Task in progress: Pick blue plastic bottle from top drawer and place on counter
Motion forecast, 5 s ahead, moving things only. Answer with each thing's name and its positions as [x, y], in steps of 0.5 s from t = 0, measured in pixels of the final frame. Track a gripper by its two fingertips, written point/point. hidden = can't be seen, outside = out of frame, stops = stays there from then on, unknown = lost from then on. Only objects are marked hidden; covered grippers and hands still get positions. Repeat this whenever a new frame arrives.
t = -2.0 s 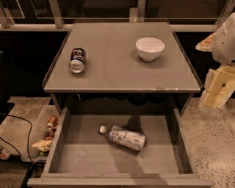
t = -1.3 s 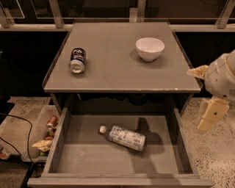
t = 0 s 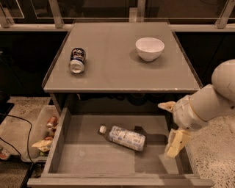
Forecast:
robot gripper with yellow fingers: [158, 106]/[167, 158] [154, 109]/[157, 157] [151, 112]/[146, 157] [149, 111]/[142, 154] [146, 113]/[139, 156] [141, 117]/[135, 160] [136, 123]/[130, 166] [133, 124]/[125, 161] [131, 128]/[124, 154] [130, 130]/[124, 149] [131, 130]/[125, 148]

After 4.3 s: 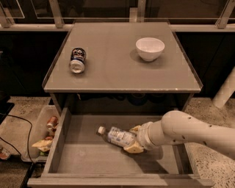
clear plastic bottle with blue label: [122, 138] [123, 137] [124, 131] [127, 117] [136, 95] [135, 91] [133, 77] [129, 61] [126, 57] [123, 54] [121, 56]
robot gripper with yellow fingers: [130, 131]/[124, 149] [130, 130]/[125, 148] [132, 123]/[127, 143] [136, 110]/[133, 131] [146, 87]/[143, 109] [145, 83]/[142, 105] [143, 69]/[140, 91] [139, 54]/[136, 74] [135, 51]/[131, 68] [132, 48]/[127, 62] [130, 49]/[125, 64]

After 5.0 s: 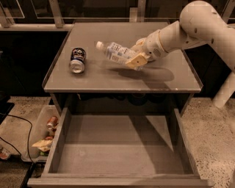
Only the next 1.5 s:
clear plastic bottle with blue label: [121, 56] [121, 58] [121, 62] [121, 65]
robot gripper with yellow fingers: [130, 49]/[125, 64] [130, 51]/[125, 66] [129, 54]/[125, 68] [127, 55]/[125, 69]

